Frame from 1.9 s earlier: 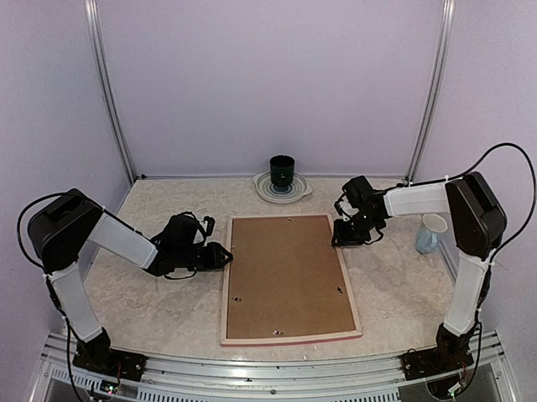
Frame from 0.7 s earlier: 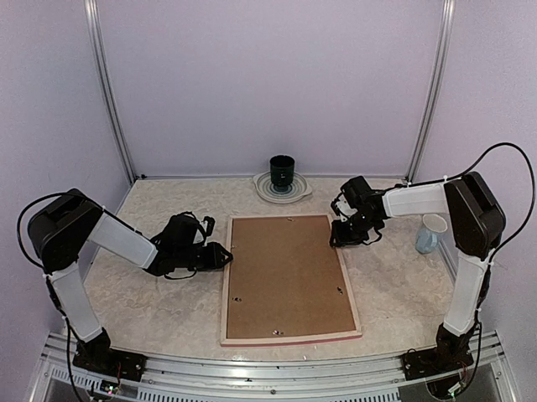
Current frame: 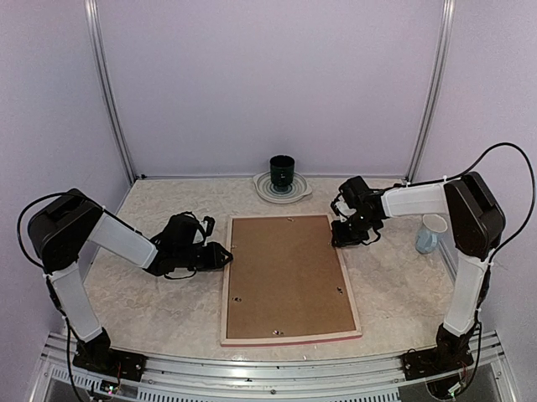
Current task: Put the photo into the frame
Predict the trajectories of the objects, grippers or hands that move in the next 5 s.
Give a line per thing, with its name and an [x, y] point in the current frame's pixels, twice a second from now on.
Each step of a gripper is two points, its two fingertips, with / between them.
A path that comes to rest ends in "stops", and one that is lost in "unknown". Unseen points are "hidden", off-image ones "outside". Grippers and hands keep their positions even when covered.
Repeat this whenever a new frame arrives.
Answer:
robot's right gripper: [333, 244]/[339, 243] [329, 238]/[342, 237] [332, 242]/[343, 241] [333, 245]/[342, 244] [334, 242]/[342, 241] [336, 242]/[341, 242] [335, 242]/[340, 242] [335, 241]/[339, 241] [335, 240]/[339, 240] [335, 239]/[339, 239] [331, 229]/[345, 228]

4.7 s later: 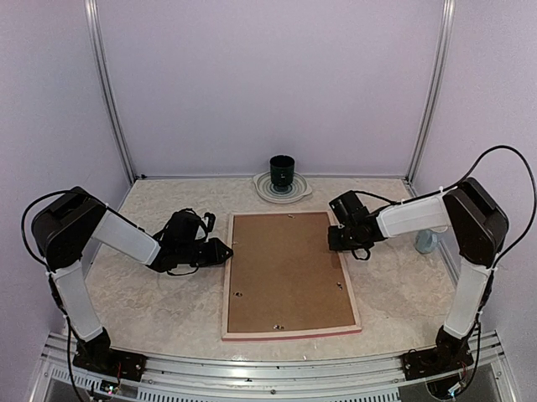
robot's left gripper: [226, 255]/[231, 254] [224, 255]/[231, 254] [211, 258]/[225, 255] [212, 258]/[226, 255] [211, 256]/[233, 251] [213, 256]/[235, 252] [214, 256]/[236, 252] [214, 256]/[236, 252] [214, 256]/[237, 252] [210, 253]/[235, 252] [237, 212]/[267, 216]
robot's right gripper: [334, 241]/[342, 241] [326, 217]/[346, 217] [328, 253]/[350, 251] [329, 277]/[350, 273] [334, 283]/[352, 279] [337, 284]/[350, 281] [338, 283]/[349, 281] [337, 281]/[346, 280] [338, 280]/[347, 279] [343, 280]/[352, 277] [343, 280]/[353, 277]

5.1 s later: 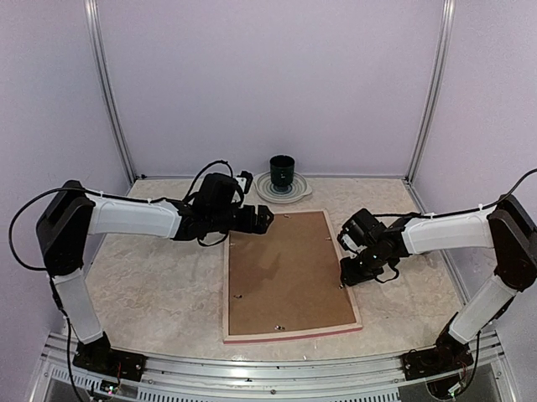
robot's left gripper: [243, 214]/[272, 218] [258, 221]/[285, 218] [266, 222]/[289, 210] [268, 219]/[285, 200] [265, 218]/[282, 197] stops
robot's right gripper: [343, 280]/[353, 277] [342, 280]/[352, 277] [342, 280]/[352, 277] [341, 281]/[351, 278] [343, 282]/[352, 279] [343, 282]/[352, 279] [344, 283]/[354, 279] [342, 266]/[355, 261] [344, 286]/[357, 281] [344, 290]/[355, 284] [347, 287]/[354, 284]

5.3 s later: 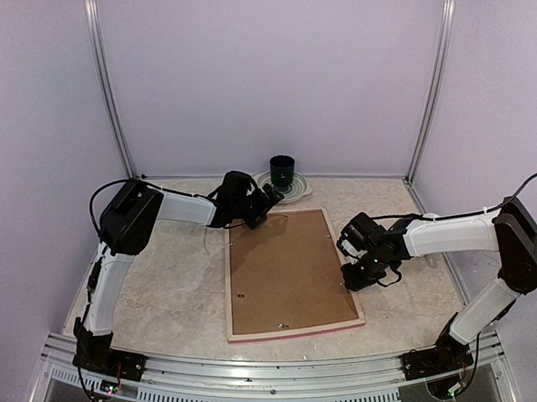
robot's left gripper: [264, 217]/[282, 197] [264, 216]/[281, 197] [263, 216]/[281, 197] [263, 216]/[281, 197] [263, 216]/[281, 197] [263, 216]/[281, 198] [256, 214]/[276, 196] [242, 210]/[266, 195] [215, 254]/[244, 244] [206, 274]/[236, 266] [217, 276]/[246, 268]
robot's right gripper: [347, 285]/[353, 283] [347, 284]/[352, 283] [347, 283]/[354, 281] [348, 281]/[356, 279] [348, 279]/[354, 277] [346, 275]/[354, 274] [338, 269]/[357, 265] [335, 267]/[359, 262] [335, 271]/[362, 268] [331, 270]/[356, 269] [328, 280]/[351, 279]

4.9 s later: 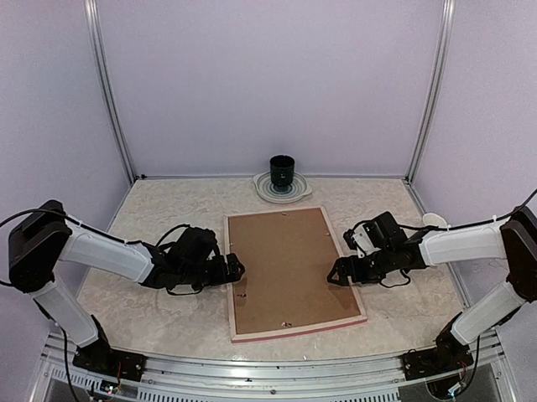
robot's left gripper: [214, 277]/[243, 269] [224, 272]/[252, 265] [221, 266]/[250, 258] [218, 261]/[246, 253] [208, 273]/[238, 268] [202, 281]/[234, 279] [204, 283]/[233, 284] [206, 283]/[234, 285] [206, 284]/[231, 286] [208, 285]/[230, 286] [203, 282]/[227, 283]

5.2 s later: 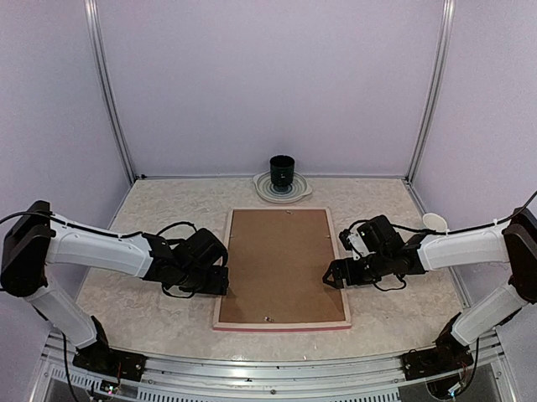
robot's right gripper: [324, 280]/[348, 277] [324, 280]/[348, 277] [324, 281]/[349, 278] [324, 280]/[349, 277] [324, 279]/[348, 276] [324, 279]/[348, 276] [324, 279]/[348, 276] [327, 281]/[347, 278] [330, 277]/[348, 275] [330, 270]/[337, 270] [331, 269]/[336, 269]

